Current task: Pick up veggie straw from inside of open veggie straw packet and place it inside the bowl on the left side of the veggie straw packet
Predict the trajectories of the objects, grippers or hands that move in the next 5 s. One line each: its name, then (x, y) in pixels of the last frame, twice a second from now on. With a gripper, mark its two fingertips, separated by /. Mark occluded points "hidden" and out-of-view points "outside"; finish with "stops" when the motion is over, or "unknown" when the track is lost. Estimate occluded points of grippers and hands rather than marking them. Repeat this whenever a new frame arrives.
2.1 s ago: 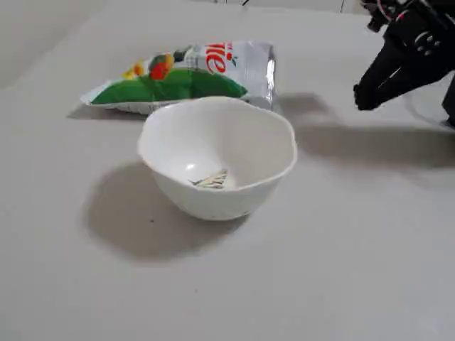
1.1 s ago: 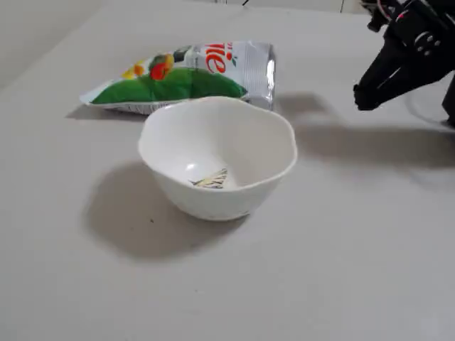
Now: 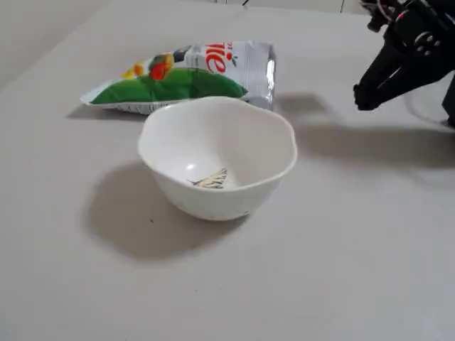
veggie straw packet: (193, 81) (193, 81) (193, 81) (193, 81) (191, 81) (186, 81) (183, 80) stops
black robot gripper: (363, 107)/(358, 92) (331, 95)/(326, 83) (299, 83)/(295, 75) (272, 87)/(269, 77) (255, 98)/(253, 84) (247, 103)/(245, 87) (243, 103)/(241, 90) (244, 101)/(243, 90) (269, 90)/(266, 79) (293, 79)/(289, 67) (298, 84)/(293, 73)

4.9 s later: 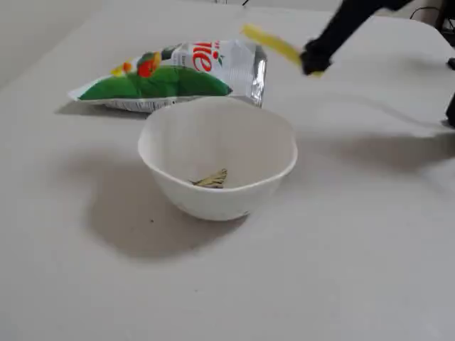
yellow veggie straw: (282, 49) (218, 124) (216, 180) (220, 182) stops
black robot gripper: (312, 70)/(307, 58) (241, 142)/(237, 133) (248, 158)/(275, 134) outside (377, 63)/(372, 49) (372, 90)/(367, 76) (369, 109)/(363, 94) stops

